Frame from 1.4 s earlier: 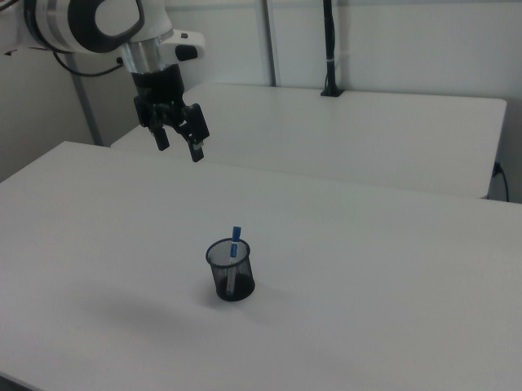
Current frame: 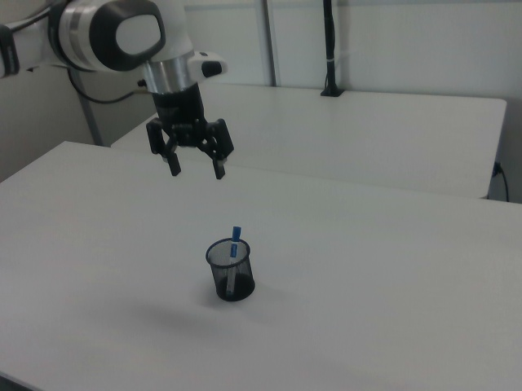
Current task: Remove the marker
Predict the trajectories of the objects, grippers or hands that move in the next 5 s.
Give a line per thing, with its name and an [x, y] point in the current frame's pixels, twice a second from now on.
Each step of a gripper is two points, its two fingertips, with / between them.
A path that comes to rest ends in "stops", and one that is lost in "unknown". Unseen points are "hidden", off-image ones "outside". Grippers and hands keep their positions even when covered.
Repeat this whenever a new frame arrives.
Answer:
blue and white marker: [233, 261] [233, 261] [233, 261] [234, 261] [235, 261] [218, 246] [197, 229] [176, 212] [162, 235] [158, 252] [157, 260]
gripper: [220, 176]/[179, 173] [246, 201]/[207, 200] [252, 227]/[222, 226] [255, 237]/[231, 235] [245, 235]/[238, 234] [241, 217]/[234, 217] [221, 159]/[214, 158] [187, 178]/[181, 176] [175, 217]/[170, 214] [173, 234]/[167, 232] [178, 243]/[171, 241]

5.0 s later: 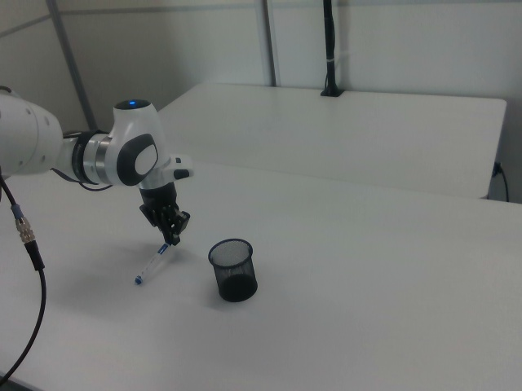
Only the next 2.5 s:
gripper: [177, 243]/[171, 241] [188, 239]/[162, 230] [186, 205]/[158, 196] [176, 179]/[149, 169] [178, 169]/[150, 159] unknown

